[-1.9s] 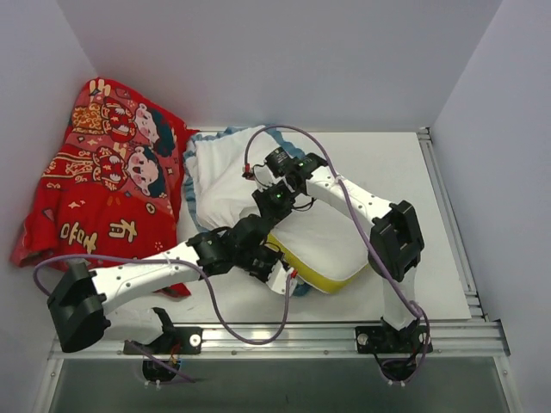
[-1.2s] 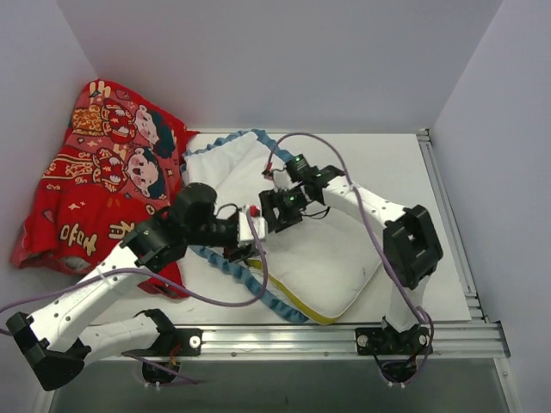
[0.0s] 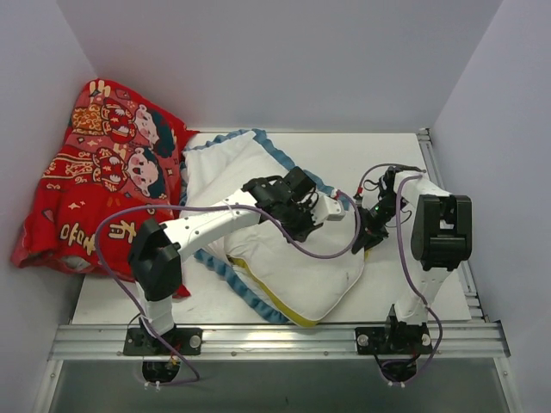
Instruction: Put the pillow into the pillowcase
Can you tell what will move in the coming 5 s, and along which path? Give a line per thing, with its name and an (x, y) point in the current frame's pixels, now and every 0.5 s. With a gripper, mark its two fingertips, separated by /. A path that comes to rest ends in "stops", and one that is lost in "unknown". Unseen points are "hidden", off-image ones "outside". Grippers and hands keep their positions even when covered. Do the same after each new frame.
white pillow with yellow band: (278, 235) (279, 235) (280, 237) (276, 250) (275, 253) (276, 253) (276, 252) (274, 241) (280, 236) stops
white pillowcase with blue ruffle: (261, 219) (261, 219) (262, 221) (257, 236) (256, 239) (256, 239) (255, 238) (260, 225) (261, 220) stops
robot's left gripper: (303, 240)/(303, 240) (232, 212)/(242, 235) (275, 221)/(275, 221) (272, 254)/(274, 261) (275, 182)/(288, 199) (288, 172)/(303, 189) (300, 195)/(303, 201) (338, 201)/(338, 201) (307, 170)/(320, 185) (300, 188)/(309, 203) (297, 184)/(299, 188)
robot's right gripper: (353, 252)/(356, 253) (356, 249)/(359, 250) (351, 246)/(354, 247) (346, 244)/(348, 245) (348, 244)/(370, 249) (351, 238)/(371, 247) (352, 241)/(356, 243) (343, 234)/(346, 236) (360, 219)/(376, 229) (354, 221)/(370, 232) (356, 238)/(360, 240)

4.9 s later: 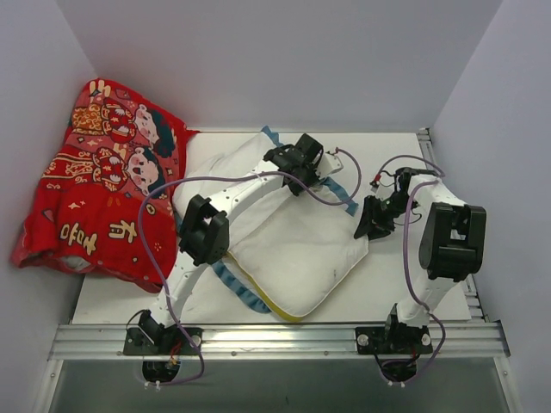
white pillow with yellow band: (277, 236) (276, 231) (286, 227) (288, 225) (287, 223) (285, 219) (285, 217) (282, 216) (286, 229) stops
white pillowcase with blue ruffle: (260, 218) (261, 214) (268, 212) (269, 212) (269, 210) (268, 206) (268, 205) (267, 211) (271, 222) stops
robot's left gripper: (297, 186)/(300, 191) (318, 200)/(318, 200) (323, 181)/(330, 191) (204, 165)/(223, 176) (174, 195)/(196, 210) (212, 260)/(212, 290) (255, 261)/(246, 282) (304, 267)/(304, 267) (270, 233)/(272, 249) (250, 228)/(262, 247) (257, 236)/(261, 243)
robot's right gripper: (355, 237)/(361, 240) (347, 230)/(349, 231) (355, 206)/(366, 212) (318, 229)/(341, 212) (271, 284)/(286, 258) (279, 249)/(281, 246) (277, 252)/(279, 250) (276, 231)/(279, 230) (271, 266)/(280, 264) (318, 229)/(334, 228) (352, 255)/(374, 260)

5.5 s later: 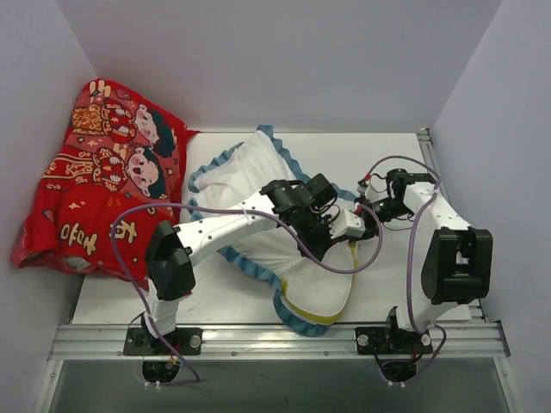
white pillow with yellow band: (282, 231) (279, 244) (277, 250) (277, 249) (277, 243) (280, 232) (280, 227) (276, 224) (281, 194) (282, 201) (282, 205)
white pillowcase with blue ruffle: (272, 220) (264, 235) (260, 241) (260, 241) (263, 235) (267, 224) (268, 221) (267, 220) (275, 196) (272, 197) (270, 198)
robot's left gripper: (319, 262)/(319, 262) (285, 233)/(290, 246) (298, 174)/(311, 188) (298, 191)/(304, 197) (338, 197)/(338, 197) (339, 173)/(349, 182) (278, 195)/(292, 213) (292, 231)/(293, 233) (348, 210)/(348, 210) (280, 192)/(290, 207) (224, 180)/(240, 192)
robot's right gripper: (339, 239)/(340, 240) (346, 253)/(348, 255) (354, 233)/(374, 244) (352, 235)/(361, 242) (347, 231)/(350, 234) (356, 212)/(365, 221) (346, 239)/(367, 256) (338, 252)/(343, 256) (331, 199)/(332, 201) (333, 221)/(350, 232) (302, 240)/(324, 219)

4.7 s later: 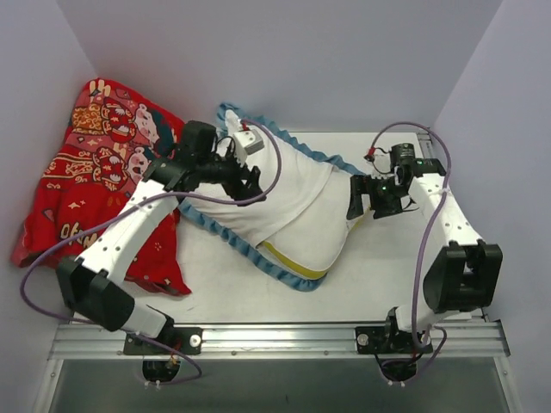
white pillow with yellow band: (282, 205) (281, 204) (278, 203) (275, 201) (273, 197) (276, 202) (283, 215) (283, 215) (283, 215) (282, 212) (288, 203)
white pillowcase with blue ruffle: (270, 198) (270, 198) (269, 198) (268, 198) (270, 202) (278, 214) (286, 226) (287, 226) (288, 226) (287, 225) (295, 218)
robot's left gripper: (254, 178)/(266, 197) (198, 176)/(217, 185) (235, 268)/(230, 298) (273, 256)/(264, 281) (314, 265)/(314, 265) (300, 278)/(297, 284) (268, 223)/(272, 243) (286, 209)/(292, 231) (349, 211)/(347, 237) (360, 213)/(361, 238) (335, 186)/(337, 194)
robot's right gripper: (347, 218)/(373, 217) (285, 264)/(302, 240) (291, 244)/(294, 242) (284, 246)/(287, 244) (272, 219)/(275, 218) (265, 251)/(279, 249) (329, 198)/(349, 196) (346, 210)/(365, 209) (368, 203)/(390, 200) (376, 216)/(377, 216) (387, 236)/(389, 236)

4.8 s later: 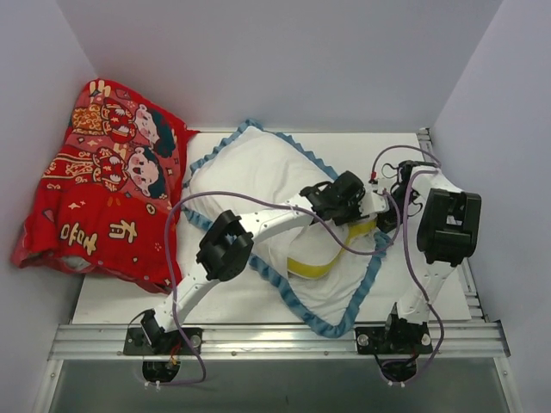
white pillow with yellow band: (280, 206) (305, 196) (310, 218) (310, 217) (313, 212) (333, 198) (337, 194) (338, 194) (341, 190) stops
white pillowcase with blue ruffle: (287, 224) (311, 208) (313, 223) (314, 224) (309, 223) (326, 214) (330, 212) (330, 211) (331, 205) (330, 200) (326, 205)
robot's left gripper: (345, 207)/(347, 216) (286, 156)/(287, 158) (301, 182)/(309, 201) (261, 222)/(273, 234) (280, 177)/(292, 185) (218, 160)/(236, 165) (221, 242)/(242, 238) (225, 233)/(246, 225) (219, 204)/(219, 204) (215, 193)/(215, 193) (203, 190)/(222, 190)
robot's right gripper: (379, 236)/(381, 235) (405, 240)/(407, 240) (386, 245)/(389, 245) (375, 246)/(383, 246) (332, 273)/(338, 271) (326, 228)/(334, 224) (292, 231)/(312, 211) (290, 244)/(311, 223) (325, 236)/(327, 234) (318, 232)/(320, 230) (295, 229)/(318, 211)

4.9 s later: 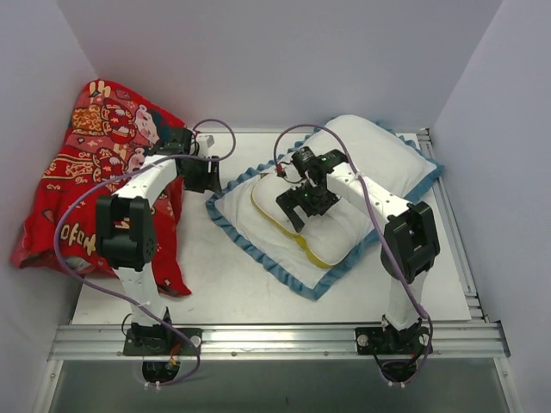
white pillow with yellow band: (340, 189) (340, 189) (330, 184) (319, 187) (320, 188) (321, 188) (319, 181) (317, 174) (317, 173) (321, 191) (317, 191)
white pillowcase with blue ruffle: (326, 205) (326, 205) (317, 204) (313, 207) (313, 207) (313, 207) (309, 202) (304, 196) (305, 193) (310, 204) (310, 198)
robot's left gripper: (205, 191)/(221, 191) (191, 174)/(216, 174) (182, 188)/(207, 189) (231, 212)/(250, 211) (244, 212)/(265, 206) (236, 212)/(246, 210) (245, 205)/(245, 205) (255, 208)/(255, 208) (236, 176)/(236, 176) (237, 185)/(237, 185) (245, 191)/(245, 191)
robot's right gripper: (297, 231)/(320, 214) (291, 247)/(308, 228) (274, 211)/(276, 210) (273, 192)/(275, 193) (271, 198)/(273, 200) (278, 198)/(280, 199) (280, 196)/(282, 198) (266, 183)/(269, 184) (287, 214)/(290, 214) (296, 259)/(302, 252) (293, 172)/(307, 164)

